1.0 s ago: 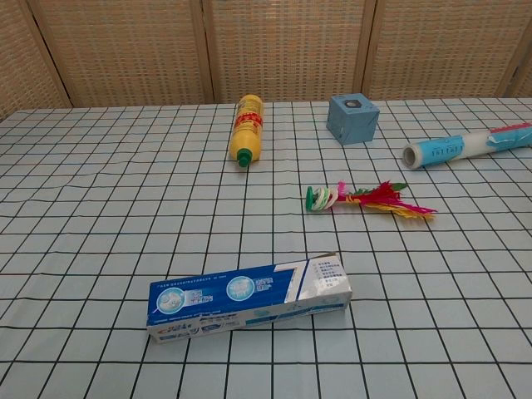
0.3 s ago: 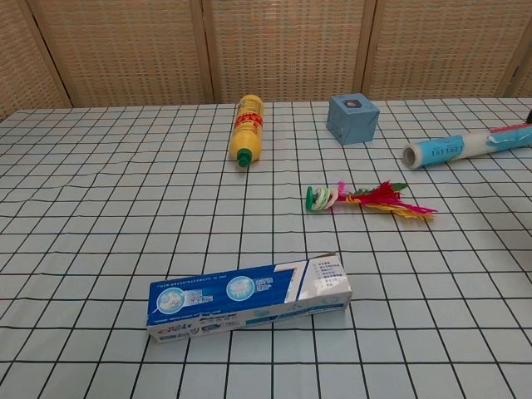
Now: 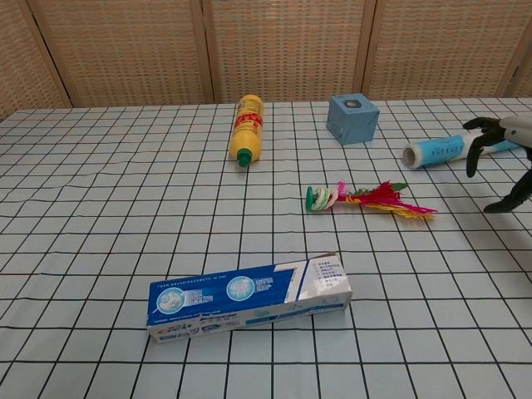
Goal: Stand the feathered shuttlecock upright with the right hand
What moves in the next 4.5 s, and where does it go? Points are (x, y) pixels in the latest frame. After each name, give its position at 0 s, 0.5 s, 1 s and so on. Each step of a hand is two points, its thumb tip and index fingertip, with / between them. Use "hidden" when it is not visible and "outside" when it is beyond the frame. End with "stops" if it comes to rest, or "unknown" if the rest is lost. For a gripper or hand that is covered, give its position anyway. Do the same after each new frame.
colorful feathered shuttlecock: (369, 199) (369, 199) (369, 199) (365, 200) (360, 201) (373, 184) (398, 167) (415, 161) (429, 159) (433, 159)
five-fingered robot hand: (485, 210)/(471, 176) (444, 216)/(438, 196) (429, 215)/(426, 201) (422, 210)/(420, 203) (415, 189)/(412, 182) (424, 156)/(420, 146) (439, 124)/(435, 114) (443, 119)/(426, 85) (438, 133)/(397, 48) outside

